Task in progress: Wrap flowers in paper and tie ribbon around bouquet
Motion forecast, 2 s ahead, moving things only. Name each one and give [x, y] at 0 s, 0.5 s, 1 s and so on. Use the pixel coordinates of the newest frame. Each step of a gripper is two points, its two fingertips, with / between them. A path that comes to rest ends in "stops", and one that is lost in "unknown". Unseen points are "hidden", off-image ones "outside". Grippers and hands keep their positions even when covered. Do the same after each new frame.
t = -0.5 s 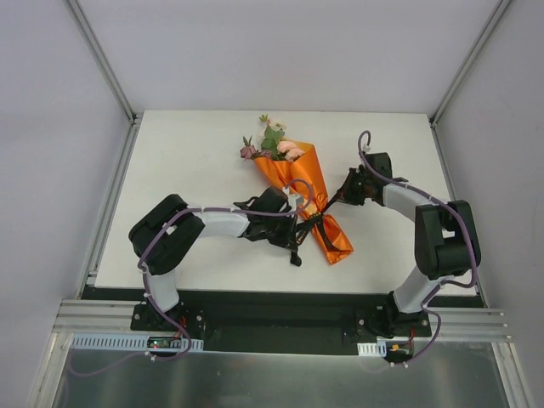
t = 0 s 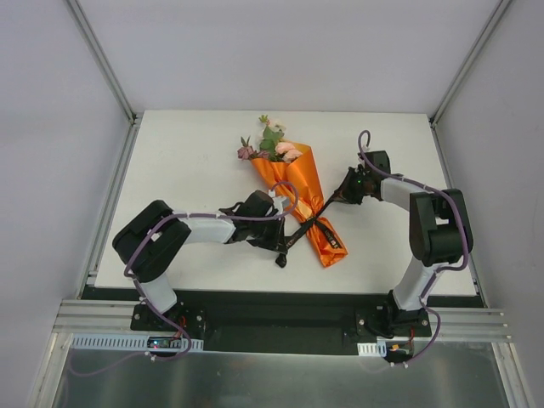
robot's left gripper: [287, 252]/[287, 252] [277, 253]/[278, 253] [268, 251]/[269, 251] [263, 245]/[272, 245] [257, 212]/[272, 222]
robot's right gripper: [332, 198]/[332, 198] [332, 196]/[332, 196] [333, 196]/[333, 196] [333, 185]/[345, 193] [340, 200]/[365, 203]

